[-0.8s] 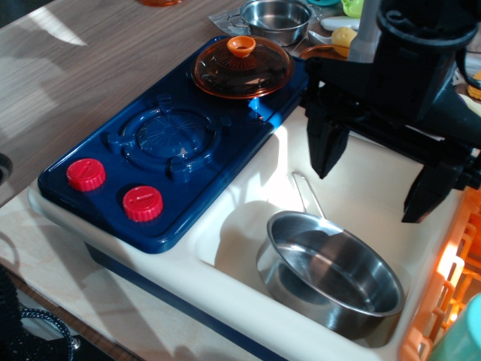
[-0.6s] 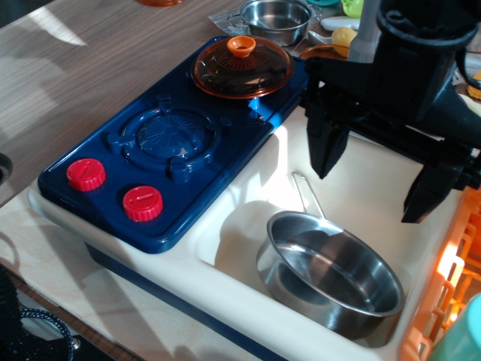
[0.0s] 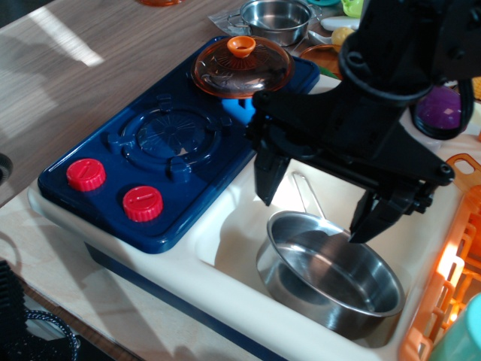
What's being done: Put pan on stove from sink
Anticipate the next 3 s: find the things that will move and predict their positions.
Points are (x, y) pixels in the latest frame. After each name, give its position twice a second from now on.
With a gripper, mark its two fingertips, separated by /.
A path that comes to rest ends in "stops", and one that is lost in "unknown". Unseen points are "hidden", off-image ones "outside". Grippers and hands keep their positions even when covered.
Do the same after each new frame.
silver metal pan: (329, 271) (329, 271) (329, 271) (324, 258) (307, 238) (244, 190) (183, 128)
black robot gripper: (267, 205)/(356, 241) (237, 239)/(321, 266) (243, 274)/(299, 281) (241, 255)/(265, 256) (225, 214)/(244, 217) (167, 161)/(183, 164) (115, 102)/(130, 106)

